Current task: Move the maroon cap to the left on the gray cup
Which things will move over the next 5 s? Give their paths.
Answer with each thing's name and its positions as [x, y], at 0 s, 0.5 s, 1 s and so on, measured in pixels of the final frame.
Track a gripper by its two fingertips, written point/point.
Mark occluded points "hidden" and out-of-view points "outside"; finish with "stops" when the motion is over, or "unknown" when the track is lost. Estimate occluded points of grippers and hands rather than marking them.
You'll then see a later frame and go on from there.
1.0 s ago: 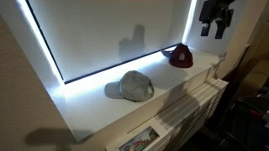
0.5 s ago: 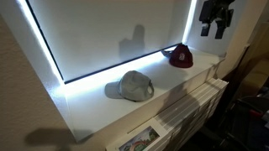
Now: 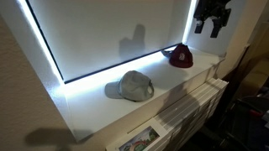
gripper: [212, 37]/[198, 34] [196, 34]/[179, 23] [190, 33]/[174, 20] [186, 28]/[171, 15] [188, 15]/[179, 4] [190, 23]/[184, 14] [181, 39]/[175, 32] [182, 47]/[176, 41] [183, 51]/[177, 45] [184, 52]/[178, 47] [182, 52]/[178, 48]

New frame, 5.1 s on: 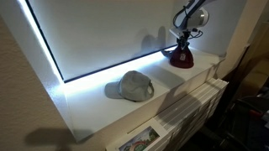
maroon cap: [182, 57] [179, 53] [173, 35] [166, 11] [152, 9] [140, 29] [136, 44] [129, 39] [119, 22] [109, 6] [111, 8]
gripper: [182, 51]/[179, 49] [181, 47]/[180, 46] [179, 27]/[179, 27] outside outside [150, 15]/[149, 14] [150, 44]/[148, 43] outside outside outside outside

